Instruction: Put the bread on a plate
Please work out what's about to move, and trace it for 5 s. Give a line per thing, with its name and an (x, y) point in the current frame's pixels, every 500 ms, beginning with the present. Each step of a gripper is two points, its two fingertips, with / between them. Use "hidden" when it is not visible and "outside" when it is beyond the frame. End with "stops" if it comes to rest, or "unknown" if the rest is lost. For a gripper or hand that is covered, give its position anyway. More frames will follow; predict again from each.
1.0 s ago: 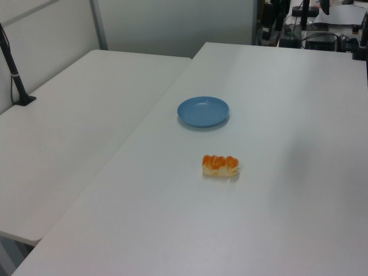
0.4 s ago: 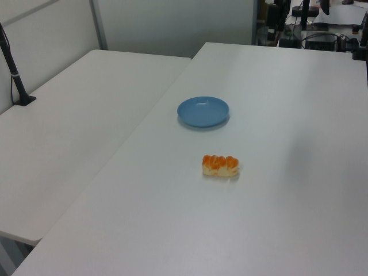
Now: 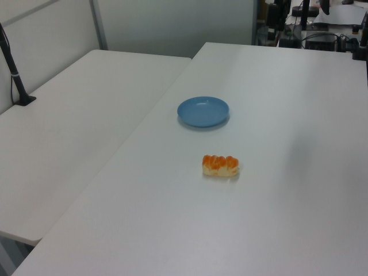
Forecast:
orange-topped bread: (220, 166) (220, 166) (220, 166) (220, 166) (220, 166) (220, 166) (220, 166) (220, 165) (218, 155) (217, 121) (218, 89)
gripper: (279, 32)/(271, 41) (279, 32)/(271, 41) (275, 41)/(269, 51) (261, 62)/(255, 71) (245, 114)/(239, 125) (237, 138)/(228, 153) (230, 150)/(221, 167) (229, 158)/(222, 175) (224, 164)/(221, 170) (220, 129)/(216, 134) (226, 89)/(222, 94)

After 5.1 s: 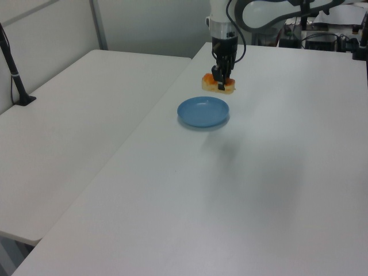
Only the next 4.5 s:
orange-topped bread: (218, 84) (208, 82) (203, 93) (201, 110) stops
gripper: (225, 86)/(222, 90) (214, 83)/(210, 87) (211, 95)/(206, 98) (208, 112)/(204, 116) (210, 105)/(199, 116) (226, 71)/(213, 82) (264, 26)/(250, 36) (281, 17)/(268, 27) (270, 29)/(258, 39) (262, 32)/(253, 42)

